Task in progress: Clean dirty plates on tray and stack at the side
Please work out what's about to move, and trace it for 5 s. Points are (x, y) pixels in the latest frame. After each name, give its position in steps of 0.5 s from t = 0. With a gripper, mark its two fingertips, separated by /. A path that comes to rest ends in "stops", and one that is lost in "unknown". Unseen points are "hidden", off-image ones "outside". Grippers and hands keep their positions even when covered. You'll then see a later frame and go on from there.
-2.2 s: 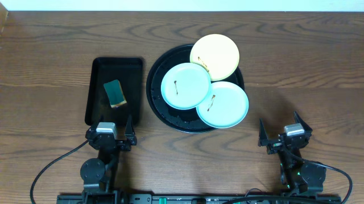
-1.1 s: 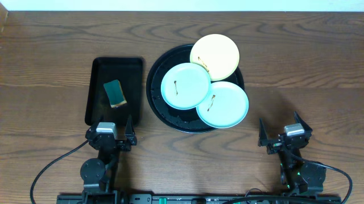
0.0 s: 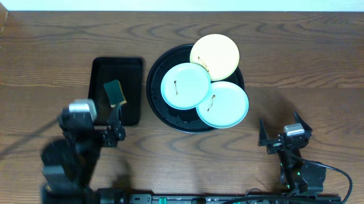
robot's left gripper: (87, 104)/(119, 106) (98, 77)/(126, 78) (96, 86)/(123, 81) (97, 88)/(123, 82) (97, 89)/(124, 84) (97, 91)/(124, 85) stops
robot's right gripper: (261, 119)/(293, 113) (261, 119)/(293, 113) (262, 121)/(292, 118) (263, 82)/(293, 83) (222, 72)/(233, 73) (210, 73)/(220, 73) (212, 70)/(222, 70) (206, 77)/(216, 78) (206, 84)/(214, 85) (207, 86)/(212, 86) (208, 84)/(208, 84)

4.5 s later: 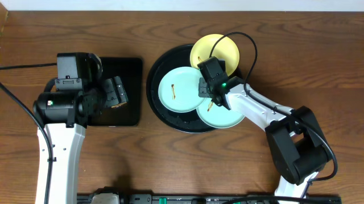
light blue plate: (183, 90) (183, 88) (183, 87) (185, 81) (188, 80) (189, 83) (190, 86) stops
robot's left gripper: (97, 93)/(124, 87) (97, 93)/(124, 87) (97, 93)/(124, 87) (97, 93)/(124, 87) (103, 88)/(128, 82) (105, 93)/(126, 86) (114, 96)/(123, 92) (110, 94)/(127, 88) (112, 86)/(124, 82) (111, 87)/(125, 82) (118, 96)/(120, 96)
robot's right gripper: (207, 86)/(212, 86) (208, 84)/(208, 84) (208, 85)/(208, 85) (210, 72)/(210, 72) (215, 71)/(215, 71) (214, 73)/(214, 73) stops

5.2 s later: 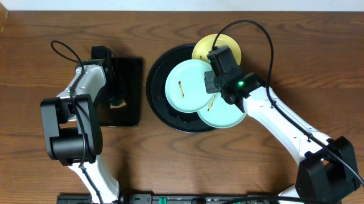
green and yellow sponge: (116, 95) (116, 94) (113, 88) (106, 74) (106, 68) (108, 66) (110, 62) (107, 57) (109, 57) (110, 56) (111, 54)
light blue plate: (191, 86) (191, 86) (191, 87) (191, 87) (191, 87) (191, 86) (190, 85) (188, 88) (185, 94) stops
robot's left gripper: (114, 97)/(124, 94) (114, 90)/(121, 88) (110, 73)/(111, 73) (104, 63)/(105, 62) (103, 57)/(105, 57) (104, 56)/(106, 55) (109, 53)/(110, 53) (102, 47)/(104, 47) (102, 47)/(104, 47) (108, 48)/(110, 47) (109, 46)/(111, 46)
robot's right gripper: (215, 75)/(215, 75) (216, 76)/(216, 76) (216, 76)/(216, 76) (216, 76)/(216, 76) (216, 76)/(216, 76) (216, 76)/(216, 76) (215, 78)/(215, 78) (214, 79)/(214, 79) (210, 86)/(210, 86) (212, 83)/(212, 83) (212, 83)/(212, 83)

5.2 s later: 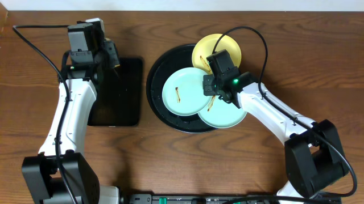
green and yellow sponge: (111, 54) (124, 59) (141, 68) (152, 74) (158, 79) (161, 84) (163, 89) (165, 94) (166, 97) (166, 96) (167, 90)
light blue plate: (187, 92) (185, 92) (182, 93) (179, 91) (176, 89) stops
robot's left gripper: (107, 43)/(109, 43) (121, 54)/(122, 53) (147, 62)/(148, 62) (160, 70)/(162, 70) (164, 73)/(165, 74) (163, 73)/(164, 73) (166, 83)/(168, 83) (172, 88)/(173, 89) (170, 90)/(171, 90) (171, 88)/(172, 88) (169, 82)/(170, 83)
robot's right gripper: (212, 83)/(212, 83) (209, 82)/(209, 82) (204, 81)/(204, 81) (206, 81)/(206, 81) (199, 82)/(199, 82) (198, 86)/(198, 86) stops

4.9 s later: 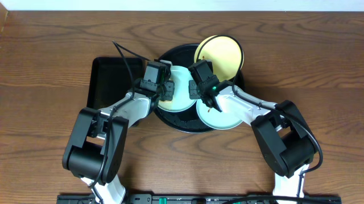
green and yellow sponge: (167, 91) (167, 84) (167, 76) (165, 66) (160, 45) (120, 82) (113, 104) stops
light blue plate: (175, 89) (174, 88) (174, 88) (173, 88) (172, 87) (184, 62) (188, 52) (190, 52) (188, 53) (202, 63) (274, 63)
robot's left gripper: (169, 84)/(170, 84) (170, 76)/(171, 76) (170, 69)/(171, 69) (170, 60)/(171, 60) (157, 38)/(159, 38) (115, 75)/(117, 75) (109, 94)/(110, 93) (111, 95)/(112, 95) stops
robot's right gripper: (198, 86)/(198, 86) (198, 86)/(198, 86) (198, 86)/(198, 86) (198, 86)/(198, 86) (197, 83)/(197, 83) (210, 49)/(210, 49) (210, 43)/(210, 43) (204, 53)/(204, 53) (203, 52)/(203, 52) (217, 47)/(217, 47) (314, 67)/(314, 67)

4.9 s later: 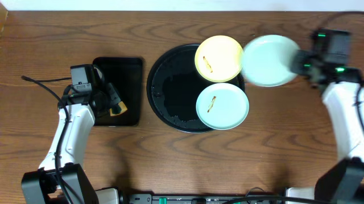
green and yellow sponge: (115, 105) (115, 105) (115, 105) (116, 106) (116, 106) (116, 106) (116, 105) (116, 103) (114, 99) (144, 91) (169, 93)
light blue plate: (271, 61) (288, 75) stops
light blue plate: (222, 106) (222, 106) (222, 106) (222, 106) (222, 106) (222, 106) (216, 100) (209, 94) (202, 89) (199, 98) (197, 101)
robot's left gripper: (114, 95)/(115, 94) (114, 95)/(115, 94) (114, 95)/(115, 94) (114, 96)/(115, 96) (114, 97)/(115, 96) (114, 97)/(115, 96) (114, 97)/(115, 96) (114, 96)/(115, 95) (112, 87)/(113, 87) (143, 80)/(145, 80) (176, 88)/(177, 88)
robot's right gripper: (300, 60)/(300, 60) (317, 82)/(320, 84) (305, 76)/(316, 83) (257, 94)/(271, 96) (251, 106)/(257, 107) (245, 108)/(251, 110) (245, 113)/(248, 113) (242, 99)/(242, 99) (227, 79)/(227, 79) (219, 89)/(219, 89) (221, 92)/(221, 92)

